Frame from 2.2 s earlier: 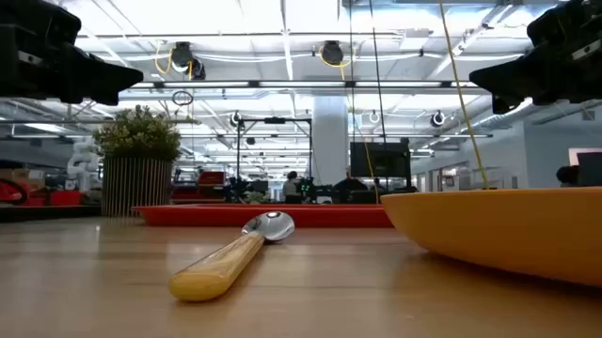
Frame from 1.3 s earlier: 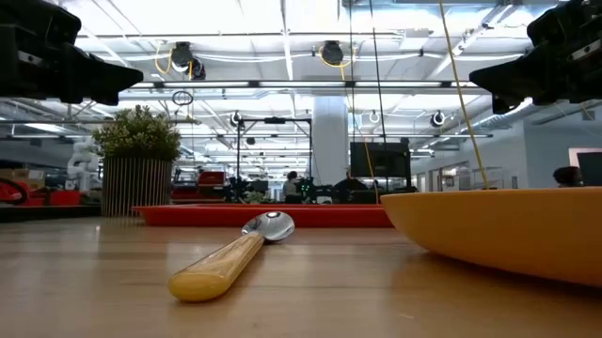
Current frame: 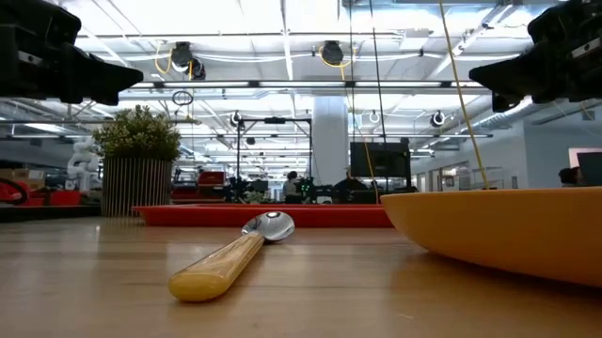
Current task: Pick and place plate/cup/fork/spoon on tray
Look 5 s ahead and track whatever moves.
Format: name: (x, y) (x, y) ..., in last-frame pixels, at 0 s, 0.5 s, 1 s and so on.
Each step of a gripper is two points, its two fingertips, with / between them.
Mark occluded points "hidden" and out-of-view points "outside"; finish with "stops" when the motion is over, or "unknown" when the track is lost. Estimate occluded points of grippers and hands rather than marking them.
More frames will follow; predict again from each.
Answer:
robot's left gripper: (142, 78)/(140, 77) (142, 77)/(140, 77) (142, 77)/(140, 77) (143, 73)/(141, 72) (143, 73)/(141, 71) (145, 41)/(143, 39) outside outside outside outside outside
robot's right gripper: (473, 89)/(473, 89) (469, 45)/(469, 45) outside outside outside outside outside outside outside stops

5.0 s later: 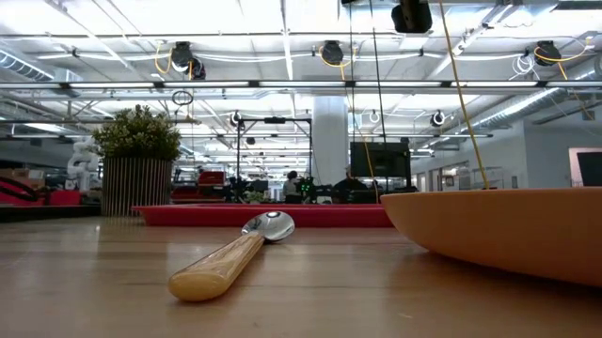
amber textured cup: hidden hidden hidden hidden (223, 48) (247, 66) (240, 92) (241, 121) (241, 140) (230, 153) (220, 166)
robot's left gripper: outside outside outside outside (235, 8)/(235, 8) (249, 39)/(249, 38) (229, 66)/(229, 66) (243, 99)/(244, 99) (243, 117)/(243, 117) (229, 140)/(229, 140) (219, 147)/(220, 147)
robot's right gripper: (346, 1)/(346, 1) outside outside outside (360, 12)/(360, 12) stops

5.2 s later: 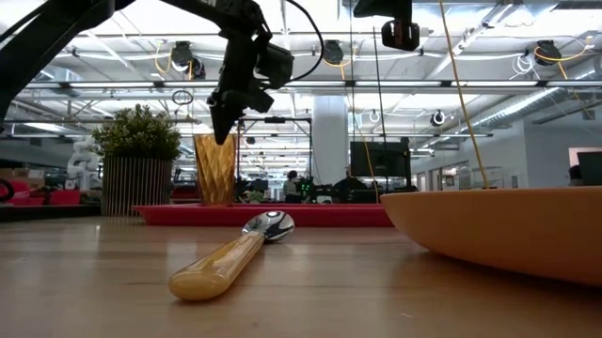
orange plate: (522, 233) (522, 233) (522, 233) (522, 233) (522, 233) (522, 233) (522, 233) (522, 233) (522, 233) (523, 232) (492, 120)
robot's left gripper: (218, 146)/(219, 146) (218, 146)/(219, 146) (218, 146)/(220, 146) (216, 142)/(219, 145) (218, 111)/(223, 113) (209, 65)/(217, 61) (196, 25)/(204, 13) outside outside outside outside
robot's right gripper: (359, 15)/(359, 15) (359, 14)/(359, 14) (361, 9)/(361, 9) (362, 7)/(362, 7) (361, 12)/(361, 12) (401, 31)/(411, 47) (455, 40)/(473, 64) outside outside outside outside

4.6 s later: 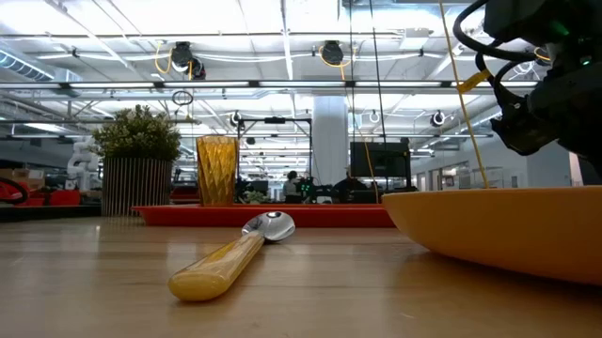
orange plate: (523, 232) (484, 92) (359, 26) (299, 41) (278, 92) (257, 134) (265, 156) (273, 177) (279, 196) (277, 204) (275, 204)
robot's right gripper: outside (598, 133)/(599, 133) (445, 76)/(445, 76) (372, 78)/(372, 78) (344, 117)/(344, 117) (321, 153)/(321, 153) (326, 175)/(326, 175) (333, 189)/(333, 189) (343, 203)/(343, 204) (335, 202)/(339, 204) (359, 167)/(368, 171)

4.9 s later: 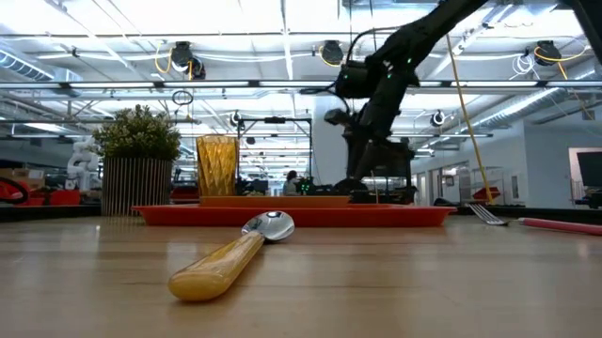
fork with pink handle: (540, 223) (540, 223) (540, 223) (540, 223) (540, 223) (540, 223) (541, 223) (545, 223) (549, 222) (538, 214) (481, 186)
robot's right gripper: (349, 175)/(357, 179) (409, 137)/(429, 142) (479, 143)/(509, 147) (520, 172)/(551, 175) (511, 192)/(542, 196) (516, 209)/(548, 211) (518, 218)/(549, 220) (532, 224)/(548, 224) (540, 225)/(545, 225) (529, 216)/(533, 217) (491, 188)/(495, 189)

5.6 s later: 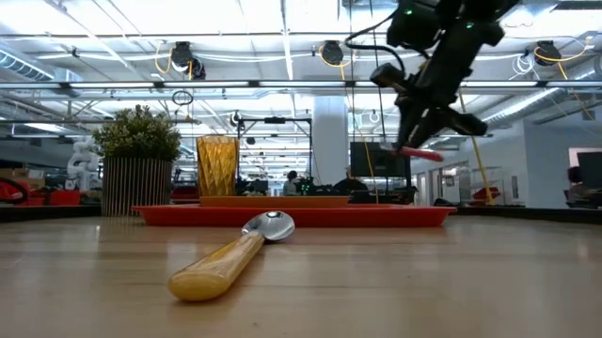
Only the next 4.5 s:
fork with pink handle: (413, 152) (395, 168) (376, 184) (368, 195) (367, 202) (365, 209) stops
robot's left gripper: (193, 3)/outside (192, 3)/outside (192, 3)/outside (192, 6)/outside (192, 7)/outside (192, 7)/outside (192, 7)/outside (186, 16)/(203, 6) (172, 44)/(193, 28) (222, 12)/outside
robot's right gripper: (400, 151)/(403, 152) (354, 168)/(356, 169) (359, 182)/(362, 184) (363, 194)/(366, 195) (361, 206)/(364, 208) (359, 206)/(366, 209) (359, 203)/(367, 208) (380, 179)/(388, 184) (404, 134)/(413, 139) (437, 109)/(446, 116)

